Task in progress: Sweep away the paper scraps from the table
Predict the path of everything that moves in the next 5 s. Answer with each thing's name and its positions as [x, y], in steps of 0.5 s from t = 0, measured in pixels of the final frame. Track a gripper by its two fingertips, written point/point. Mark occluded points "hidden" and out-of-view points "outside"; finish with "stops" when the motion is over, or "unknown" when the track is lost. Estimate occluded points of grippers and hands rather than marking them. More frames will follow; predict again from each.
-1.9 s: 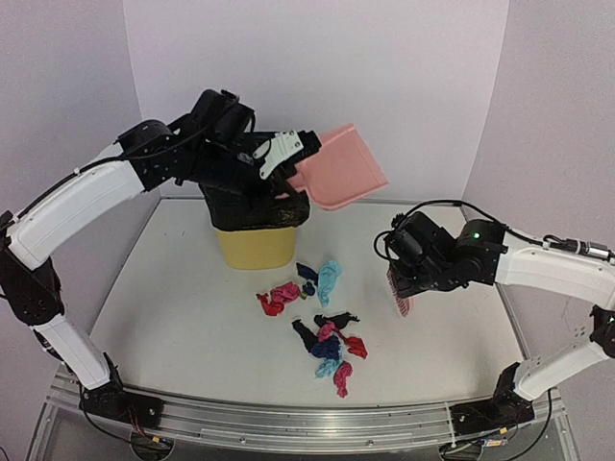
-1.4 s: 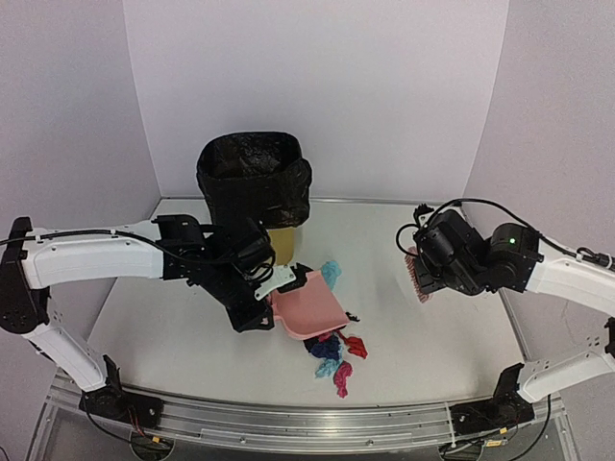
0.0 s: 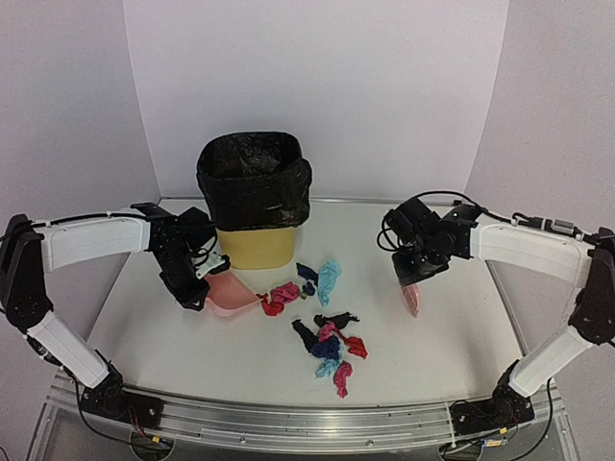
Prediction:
pink dustpan: [228, 293] [234, 308] [241, 321] [245, 321] [248, 321] [248, 320] [251, 317] [255, 311] [259, 302] [263, 288] [270, 274]
pink hand brush: [410, 293] [389, 277] [368, 262] [334, 268] [298, 277] [273, 287] [279, 283] [288, 275] [312, 262] [350, 258] [381, 268]
red paper scrap: [269, 305] [269, 305] [269, 305] [261, 308] [250, 311] [235, 312] [239, 311] [244, 309] [248, 304] [248, 294] [253, 280]
large pink paper scrap: [284, 293] [284, 293] [284, 293] [277, 297] [266, 303] [248, 311] [254, 306] [263, 302] [270, 295] [271, 284] [278, 273]
long navy paper scrap: [307, 273] [307, 273] [307, 273] [296, 283] [280, 296] [262, 301] [268, 298] [280, 293] [293, 290] [297, 295] [299, 300]
small navy paper scrap: [307, 289] [307, 289] [307, 289] [299, 299] [286, 310] [267, 313] [270, 310] [271, 310] [271, 310] [273, 304] [278, 294]
large light blue paper scrap: [328, 280] [328, 280] [328, 280] [317, 291] [301, 306] [281, 326] [284, 326] [287, 324] [289, 321] [291, 330] [291, 343]
robot's left gripper: [193, 301]/[200, 308] [188, 315]/[193, 322] [204, 323]/[208, 331] [208, 324]/[212, 332] [210, 323]/[214, 331] [214, 322]/[218, 330] [220, 318]/[224, 326] [224, 318]/[228, 326] [228, 314]/[233, 322] [229, 303]/[234, 311] [235, 287]/[240, 295]
robot's right gripper: [410, 270]/[411, 270] [391, 254]/[393, 253] [364, 242]/[366, 242] [333, 245]/[335, 245] [298, 263]/[299, 263] [276, 271]/[278, 271] [276, 266]/[278, 266] [292, 252]/[294, 251] [311, 244]/[313, 243] [350, 237]/[352, 236] [380, 249]/[382, 249]

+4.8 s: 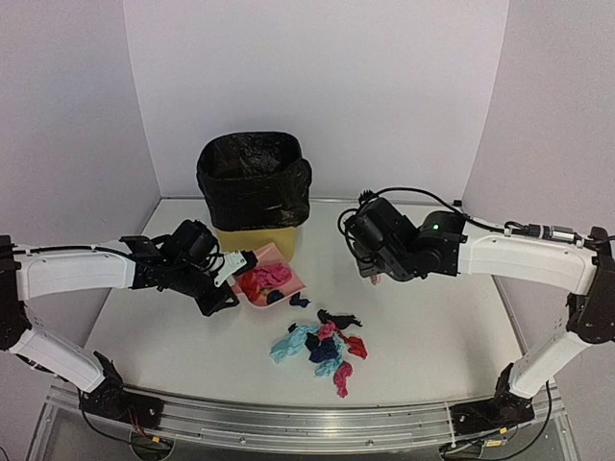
pink dustpan: [266, 278] [279, 266] [295, 244] [309, 225] [322, 199] [299, 164] [257, 124] [235, 123] [231, 119] [226, 116] [228, 109]
pink hand brush: [373, 265] [398, 274] [405, 280] [402, 284] [401, 287] [403, 295] stops
red paper scrap: [249, 284] [260, 273] [276, 251] [288, 229] [301, 203] [282, 169] [240, 131] [220, 133] [222, 137] [223, 143] hidden
large pink paper scrap: [273, 276] [287, 268] [304, 252] [317, 230] [330, 205] [310, 168] [266, 127] [242, 130] [241, 133] [246, 134] hidden
small navy paper scrap: [275, 297] [283, 289] [293, 269] [305, 248] [318, 222] [300, 184] [259, 142] [236, 143] [232, 144] [236, 145] hidden
robot's left gripper: [231, 294]/[236, 303] [239, 282]/[244, 291] [253, 258]/[257, 268] [266, 238]/[271, 248] [277, 216]/[282, 225] [260, 179]/[266, 187] [217, 146]/[225, 152] [200, 145]/[207, 152] [196, 130]/[200, 140] [193, 119]/[194, 130] [190, 109]/[191, 120]
robot's right gripper: [372, 247]/[374, 247] [397, 255]/[399, 255] [407, 259]/[409, 259] [405, 262]/[407, 262] [405, 265]/[406, 265] [406, 272]/[408, 272] stops

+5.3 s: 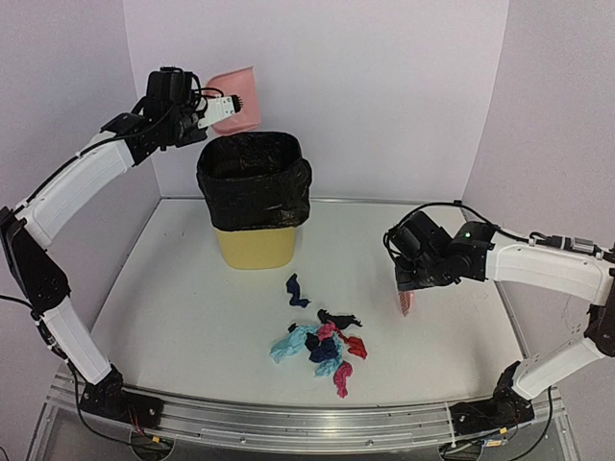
pink dustpan: [231, 102] [312, 150] [345, 208] [298, 296] [264, 302] [240, 317] [248, 336] [256, 347] [258, 350] [274, 351] [294, 340]
pink hand brush: [406, 296] [409, 292] [414, 292] [424, 301] [424, 308] [402, 307] [379, 315] [328, 327] [284, 334] [313, 324] [364, 291]
large light blue paper scrap: [291, 343] [291, 343] [291, 343] [291, 343] [291, 343] [291, 343] [293, 346] [279, 355] [254, 364] [267, 364] [288, 356]
black paper scrap: [339, 320] [339, 320] [339, 320] [339, 320] [339, 320] [339, 320] [339, 320] [304, 314] [274, 311] [289, 317] [310, 316]
black paper scrap: [306, 338] [306, 338] [306, 338] [306, 338] [306, 338] [306, 338] [306, 339] [286, 341] [259, 345] [271, 347] [291, 338]
small pink paper scrap: [327, 330] [327, 330] [327, 330] [327, 330] [327, 330] [327, 330] [327, 330] [302, 328] [271, 328] [292, 329] [327, 329]
crumpled navy paper scrap: [324, 351] [324, 351] [324, 351] [324, 351] [324, 351] [324, 351] [324, 351] [302, 353] [270, 357] [286, 359] [319, 346]
red paper scrap: [354, 345] [354, 345] [354, 345] [354, 345] [354, 345] [354, 345] [354, 345] [322, 349] [279, 348] [299, 352] [332, 347]
light blue paper scrap: [328, 367] [328, 367] [328, 367] [328, 367] [328, 367] [328, 367] [328, 367] [308, 374] [300, 379] [313, 384] [328, 371]
small light blue paper scrap: [337, 344] [337, 344] [337, 344] [337, 344] [337, 344] [337, 344] [337, 344] [311, 344] [275, 348] [291, 348] [324, 333]
robot's left gripper: [195, 107]/[198, 118] [249, 89]/[255, 100] [320, 271]/[322, 284] [257, 322]/[262, 332] [227, 312]/[233, 320] [197, 324]/[201, 333] [209, 337]/[211, 347] [219, 345]/[220, 355] [224, 349]/[225, 359] [236, 349]/[237, 359] [259, 342]/[261, 352]
robot's right gripper: [409, 272]/[411, 272] [412, 270]/[413, 270] [426, 276]/[428, 275] [433, 285]/[435, 285] [428, 289]/[430, 288] [406, 285]/[408, 284] [386, 291]/[388, 291] [326, 303]/[328, 303] [284, 304]/[286, 304] [317, 299]/[319, 299] [370, 271]/[372, 271]

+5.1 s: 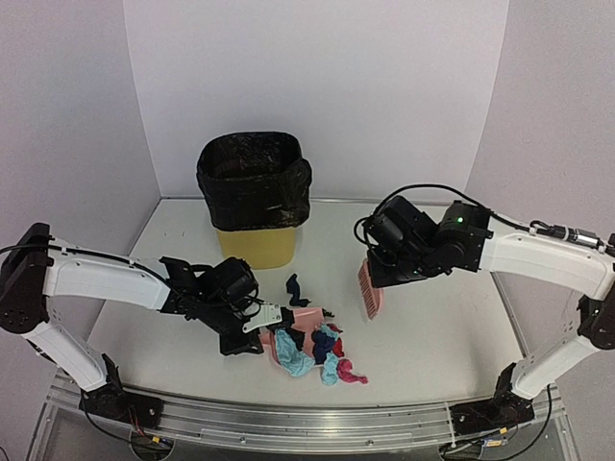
pink dustpan: [297, 338] [319, 307] [333, 266] [336, 184] [288, 132] [259, 121] [248, 124] [248, 106] [297, 68] [342, 240] [299, 334]
pink hand brush: [371, 287] [406, 298] [421, 303] [422, 305] [424, 311] [425, 316] [424, 321] [423, 321] [424, 319] [431, 310] [432, 318]
large light blue paper scrap: [291, 354] [310, 324] [324, 286] [326, 210] [285, 153] [260, 154] [251, 165] hidden hidden hidden hidden
black paper scrap: [293, 337] [312, 304] [325, 268] [323, 191] [280, 139] [256, 138] [250, 148] hidden hidden hidden hidden
crumpled navy paper scrap: [323, 345] [371, 345] [371, 353] stops
light blue paper scrap: [330, 369] [337, 388] [332, 393] stops
small light blue paper scrap: [329, 331] [360, 343] [365, 345] stops
robot's left gripper: [260, 341]/[261, 351] [278, 311]/[280, 322] [289, 279]/[292, 289] [288, 197]/[294, 206] [247, 136]/[254, 143] [222, 135]/[228, 143] [213, 125]/[215, 135] [208, 114]/[208, 124] [266, 74]/[273, 86] [321, 265]/[322, 278] [254, 346]/[257, 356]
robot's right gripper: [377, 269]/[379, 269] [415, 280]/[417, 280] [429, 285]/[430, 285] [431, 287]/[432, 287] [432, 293]/[434, 293] [432, 295]/[434, 295] [429, 298]/[431, 298] [429, 297]/[430, 297] [428, 296]/[430, 296] [437, 292]/[439, 292] [439, 302]/[441, 301]

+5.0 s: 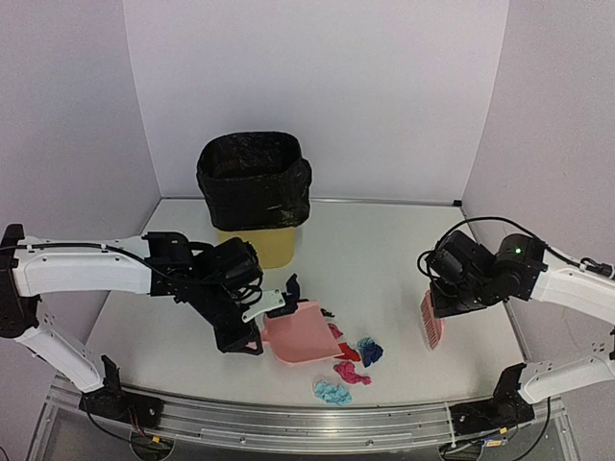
pink dustpan: [299, 334] [289, 355] [280, 361] [289, 358] [291, 358] [298, 354] [319, 327] [334, 249] [312, 172] [274, 124] [235, 132]
pink hand brush: [432, 318] [428, 339] [416, 343] [362, 349] [318, 347] [354, 315] [396, 307] [421, 316] [426, 326] [426, 334] [426, 336]
small pink paper scrap: [330, 331] [330, 331] [330, 331] [329, 331] [326, 332] [332, 322] hidden [333, 319] stops
crumpled navy paper scrap: [371, 353] [371, 353] [369, 354] [351, 355] [300, 356] [309, 353] [330, 328] [338, 251] [314, 174] [279, 129] [237, 142]
red paper scrap: [338, 352] [338, 352] [337, 351] [327, 351] [285, 352] [294, 351] [313, 325] [318, 248] [293, 174] [257, 129] [222, 143]
small light blue paper scrap: [365, 345] [365, 345] [364, 345] [348, 347] [304, 346] [311, 343] [331, 315] [336, 237] [308, 162] [272, 118] [230, 133]
twisted pink paper scrap: [351, 374] [351, 374] [351, 374] [345, 374] [302, 374] [312, 370] [333, 345] [342, 265] [319, 186] [281, 138] [236, 151]
robot's left gripper: [257, 342]/[260, 352] [250, 357]/[253, 367] [238, 358]/[241, 368] [250, 356]/[251, 366] [250, 359]/[252, 369] [259, 358]/[261, 368] [274, 337]/[276, 348] [294, 264]/[298, 274] [278, 195]/[283, 203] [233, 144]/[240, 151] [198, 149]/[204, 157]
robot's right gripper: [440, 300]/[441, 300] [434, 317]/[436, 316] [423, 317]/[425, 317] [363, 321]/[364, 321] [317, 322]/[319, 322] [354, 295]/[356, 295] [399, 290]/[401, 289] [430, 294]/[432, 294] [430, 302]/[432, 302] [428, 308]/[429, 308] [427, 310]/[429, 310]

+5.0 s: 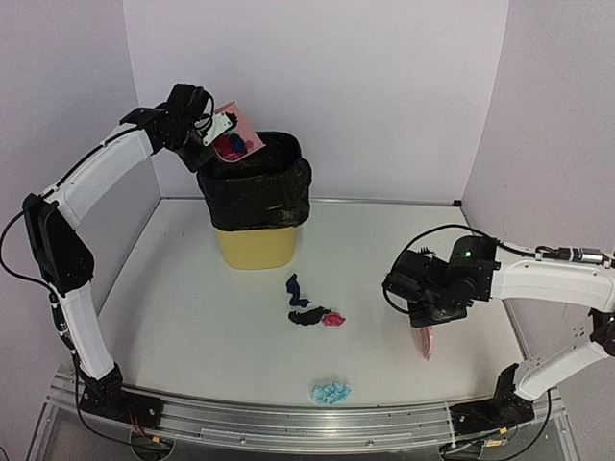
pink dustpan: [235, 134] [234, 113] [240, 88] [262, 63] [268, 153] [272, 239] [268, 276] [260, 292] [242, 282] [236, 291] [255, 289]
pink hand brush: [426, 336] [429, 336] [429, 336] [424, 339] [386, 365] [341, 385] [334, 343] [330, 290] [308, 270] [312, 289] [343, 273]
long navy paper scrap: [297, 292] [297, 292] [297, 292] [297, 292] [297, 292] [297, 292] [297, 292] [297, 292] [297, 292] [305, 300] [316, 302]
crumpled navy paper scrap: [236, 143] [240, 130] hidden hidden hidden hidden hidden hidden hidden hidden hidden
light blue paper scrap: [332, 393] [332, 393] [332, 393] [332, 393] [332, 393] hidden hidden [340, 334] [340, 334] [340, 334] [344, 340]
twisted pink paper scrap: [236, 152] [235, 134] hidden hidden hidden hidden hidden hidden hidden hidden hidden
robot's left gripper: [198, 149]/[204, 157] [198, 117]/[201, 128] [201, 93]/[200, 104] [217, 71]/[224, 82] [238, 191]/[241, 202] [239, 272]/[238, 281] [239, 302]/[241, 308] [232, 322]/[237, 326] [218, 312]/[225, 314] [213, 318]/[221, 320] [227, 319]/[236, 322]
robot's right gripper: [427, 310]/[429, 310] [427, 310]/[429, 309] [428, 310]/[429, 309] [427, 310]/[429, 310] [391, 340]/[392, 339] [343, 358]/[344, 357] [347, 310]/[348, 309] [341, 269]/[342, 268] [313, 256]/[313, 255] [316, 285]/[315, 283] [342, 271]/[342, 269]

